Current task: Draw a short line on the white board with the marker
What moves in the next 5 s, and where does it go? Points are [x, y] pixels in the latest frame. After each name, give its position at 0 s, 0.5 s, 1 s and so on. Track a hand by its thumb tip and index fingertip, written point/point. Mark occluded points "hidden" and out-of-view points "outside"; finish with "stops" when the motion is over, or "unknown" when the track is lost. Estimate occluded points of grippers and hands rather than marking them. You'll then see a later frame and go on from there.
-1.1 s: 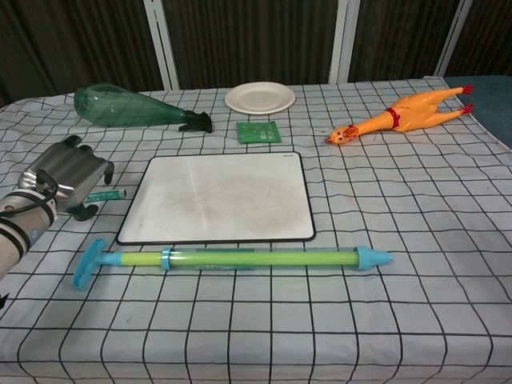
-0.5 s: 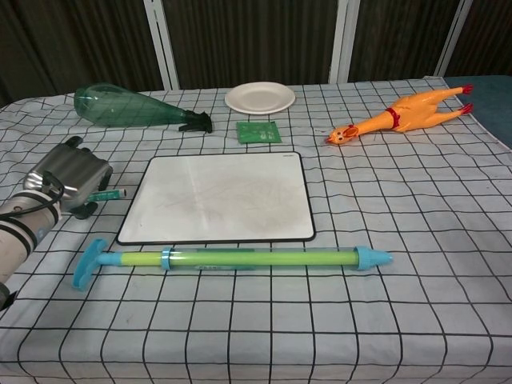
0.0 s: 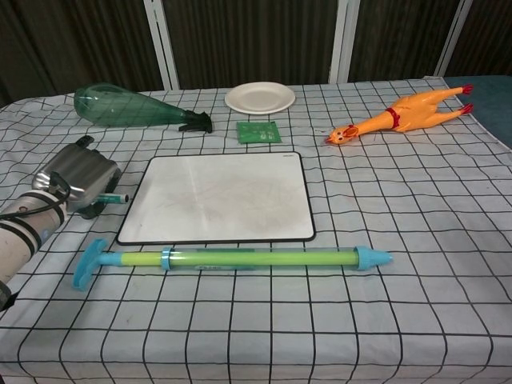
green and white marker: [97, 198] [106, 190] [139, 167] [206, 143] [226, 162] [230, 172] [227, 177] [222, 180] [210, 183] [198, 182] [181, 150]
five-fingered robot hand: [103, 204]/[108, 193] [110, 196]/[113, 184] [145, 173]/[142, 158] [212, 143]/[203, 138] [234, 163]/[226, 154] [236, 175]/[230, 164] [234, 179]/[227, 168] [230, 183]/[223, 171] [218, 186]/[212, 175] [206, 184]/[200, 174] [188, 154]/[182, 142]

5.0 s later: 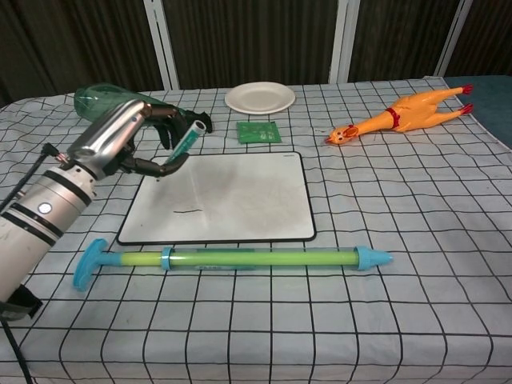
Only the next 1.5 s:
green and white marker: [181, 150] [71, 166] [70, 190] [72, 186]
five-fingered robot hand: [188, 154]/[182, 142] [79, 173]/[78, 158] [75, 195]/[92, 168] [40, 197]/[54, 131]

